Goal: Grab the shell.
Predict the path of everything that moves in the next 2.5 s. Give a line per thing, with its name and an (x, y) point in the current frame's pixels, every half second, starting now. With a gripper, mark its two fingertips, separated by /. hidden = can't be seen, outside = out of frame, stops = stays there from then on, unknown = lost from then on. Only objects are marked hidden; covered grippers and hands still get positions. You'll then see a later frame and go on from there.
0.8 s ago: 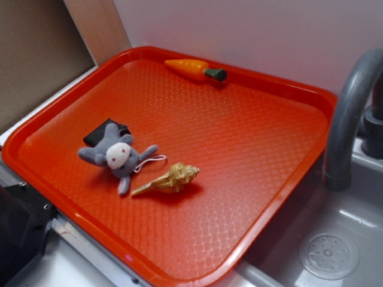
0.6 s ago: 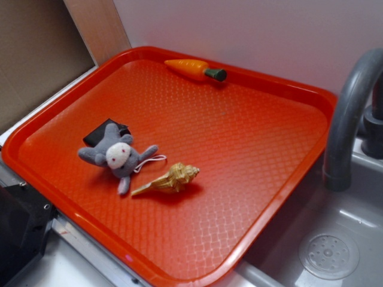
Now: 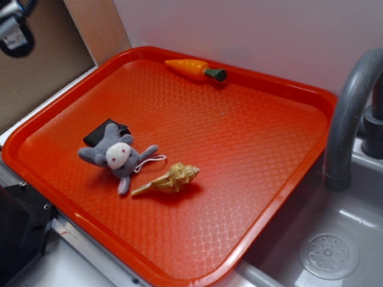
tan spiral seashell: (170, 181) (170, 181) (170, 181) (170, 181) (170, 178) (165, 167)
robot's right gripper: (22, 22)/(30, 43) (125, 72)/(115, 107) (153, 124)/(142, 159) (170, 156)/(160, 194) (179, 169)/(170, 207) (172, 164)/(168, 194)

